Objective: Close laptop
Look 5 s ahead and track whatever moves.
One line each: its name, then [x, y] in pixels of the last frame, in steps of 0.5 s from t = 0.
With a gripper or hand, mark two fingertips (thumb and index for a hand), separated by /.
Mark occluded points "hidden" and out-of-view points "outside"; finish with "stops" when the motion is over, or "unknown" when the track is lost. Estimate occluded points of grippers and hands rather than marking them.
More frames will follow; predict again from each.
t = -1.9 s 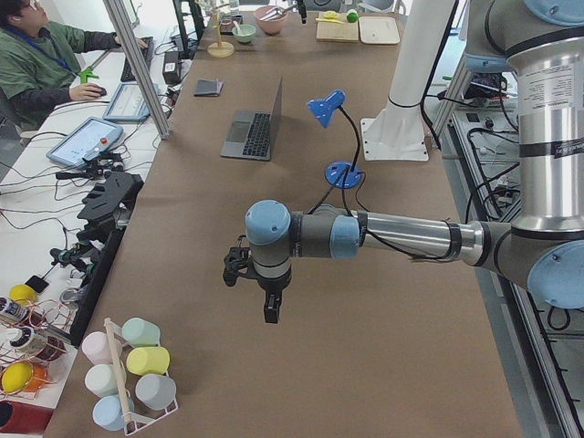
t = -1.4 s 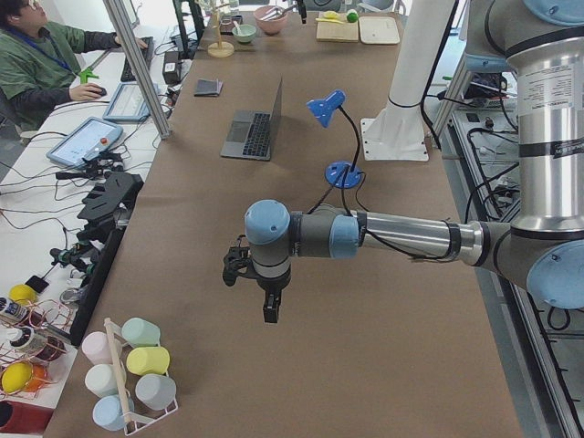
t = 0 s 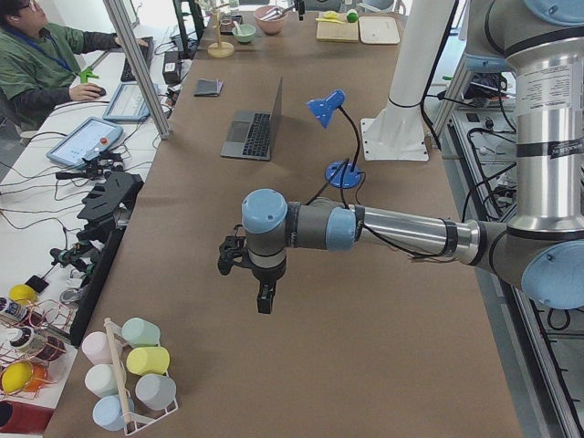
hand on the left: [96, 86]/[104, 89] [96, 86]/[104, 89] [96, 86]/[104, 89] [96, 86]/[103, 89] [93, 85]/[99, 89] [90, 83]/[95, 87] [85, 77]/[89, 81] [74, 55]/[78, 59] [63, 33]/[68, 37] [58, 30]/[66, 35] [54, 29]/[64, 34]
hand on the right: [139, 46]/[148, 46] [139, 47]/[148, 47] [137, 47]/[146, 47] [136, 47]/[145, 47] [132, 46]/[140, 46] [127, 45]/[135, 44] [116, 43]/[122, 41] [87, 38]/[89, 35] [58, 34]/[57, 30] [55, 33]/[52, 28] [53, 33]/[49, 27]
robot's left gripper: [267, 308]/[274, 277] [255, 301]/[265, 271] [224, 285]/[242, 258] [213, 275]/[233, 250] [216, 256]/[232, 236] [230, 223]/[240, 203] [243, 196]/[252, 172] [256, 173]/[260, 162] [271, 151]/[271, 151] [283, 139]/[283, 139] [287, 123]/[287, 123]
robot's right gripper: [300, 21]/[296, 12] [297, 17]/[292, 8] [294, 13]/[288, 4] [292, 11]/[286, 2] [293, 16]/[289, 11] [293, 36]/[291, 32] [296, 56]/[296, 51] [303, 62]/[303, 61] [309, 66]/[309, 66] [315, 75]/[315, 75] [312, 79]/[312, 79]

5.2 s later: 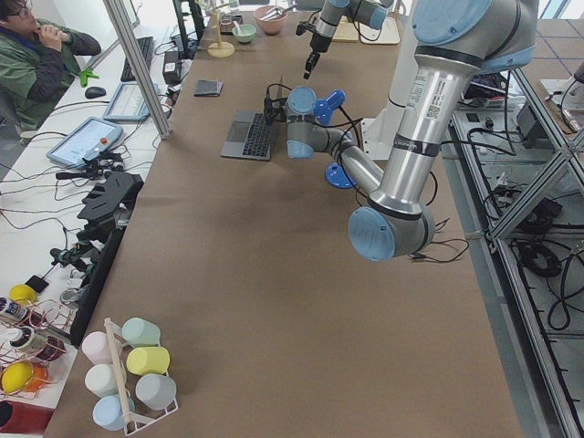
robot's left gripper: [288, 120]/[288, 119] [288, 116]/[288, 116] [285, 115]/[285, 115] [279, 116]/[279, 116] [272, 119]/[272, 118] [267, 117]/[267, 117] [267, 118]/[267, 117] [265, 116]/[265, 116] [260, 119]/[260, 119] [255, 122]/[255, 122] [248, 124]/[248, 124]
robot's right gripper: [304, 79]/[304, 79] [291, 84]/[291, 84] [284, 83]/[284, 83] [282, 82]/[282, 82] [281, 82]/[281, 82] [281, 85]/[281, 85] [281, 86]/[281, 86] [278, 87]/[278, 87] [272, 87]/[272, 87] [262, 87]/[262, 87] [250, 92]/[250, 92]

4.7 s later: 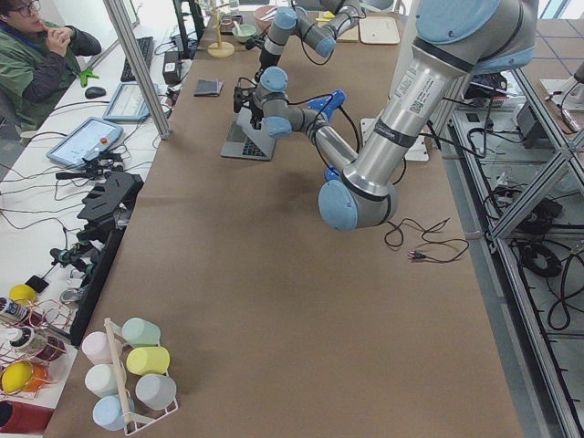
hand on the left: [49, 28]/[65, 31] [49, 28]/[65, 31] [49, 28]/[65, 31] [49, 28]/[65, 31] [49, 28]/[65, 31] [49, 28]/[65, 31] [50, 29]/[65, 32] [53, 34]/[66, 37] [65, 47]/[77, 51] [77, 60]/[87, 65] [87, 70]/[96, 76]
robot's left gripper: [252, 123]/[252, 123] [242, 126]/[242, 125] [227, 132]/[227, 131] [218, 142]/[218, 142] [218, 154]/[218, 154] [224, 157]/[224, 157] [223, 151]/[223, 151] [219, 137]/[219, 137] [234, 132]/[234, 132] [246, 146]/[247, 143] [234, 192]/[244, 172]
robot's right gripper: [256, 89]/[256, 89] [246, 94]/[246, 94] [242, 99]/[242, 99] [239, 106]/[239, 106] [237, 113]/[237, 113] [237, 117]/[237, 117] [235, 115]/[235, 115] [235, 104]/[235, 104] [249, 81]/[249, 81] [259, 63]/[261, 57] [271, 44]/[272, 35]

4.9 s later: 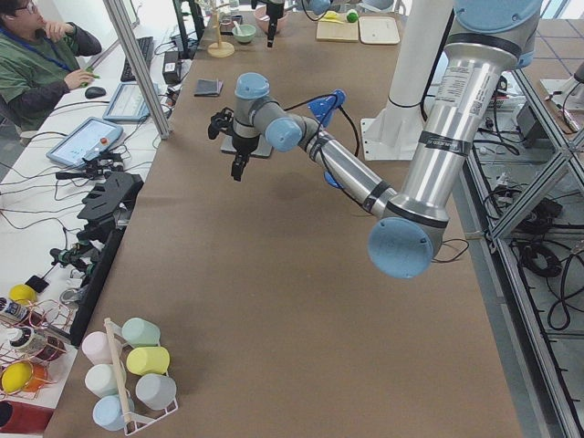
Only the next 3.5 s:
robot's left gripper: [237, 179]/[245, 163] [233, 241]/[246, 217] [253, 293]/[260, 263] [263, 305]/[270, 272] [261, 316]/[268, 282] [249, 315]/[259, 282] [248, 321]/[259, 288] [256, 328]/[265, 294]
robot's right gripper: [269, 48]/[270, 38] [280, 31]/[279, 22] [296, 12]/[294, 3] [304, 3]/outside stops

